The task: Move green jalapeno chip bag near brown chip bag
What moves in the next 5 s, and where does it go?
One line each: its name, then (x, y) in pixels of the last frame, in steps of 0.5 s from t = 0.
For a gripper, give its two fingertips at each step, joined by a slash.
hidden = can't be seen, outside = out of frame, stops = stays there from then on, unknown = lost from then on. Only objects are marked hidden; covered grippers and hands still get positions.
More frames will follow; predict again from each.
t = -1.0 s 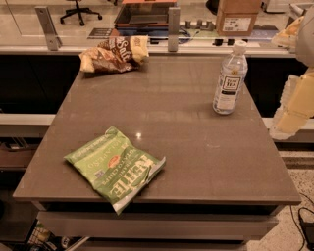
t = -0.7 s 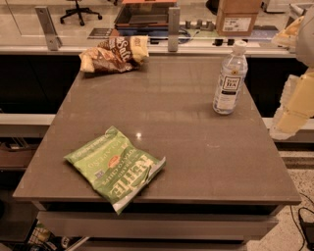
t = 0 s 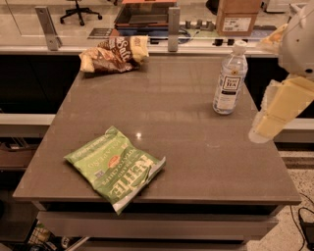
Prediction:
green jalapeno chip bag: (115, 168) (115, 168) (115, 168) (115, 168) (115, 168) (115, 168) (115, 168) (117, 163) (118, 157) (119, 152) (120, 148)
robot gripper: (256, 138)/(258, 46) (226, 149)/(229, 62) (207, 157)/(208, 74) (190, 167)/(191, 87) (172, 183)/(174, 109) (160, 197)/(166, 126) (145, 204)/(157, 134) (132, 198)/(148, 135) (119, 191)/(139, 136) (119, 182)/(138, 136) (121, 173)/(138, 137)

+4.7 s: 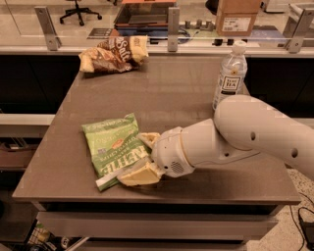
green jalapeno chip bag: (119, 150) (121, 146) (124, 135) (128, 121) (130, 106) (134, 90) (140, 75) (148, 63) (155, 54) (155, 55) (156, 59)
robot gripper: (119, 178)/(138, 136) (121, 170)/(139, 137) (126, 155)/(140, 129) (131, 137)/(143, 118) (133, 121)/(144, 103) (132, 105)/(144, 89) (137, 90)/(148, 76) (143, 78)/(153, 65) (149, 69)/(158, 57) stops

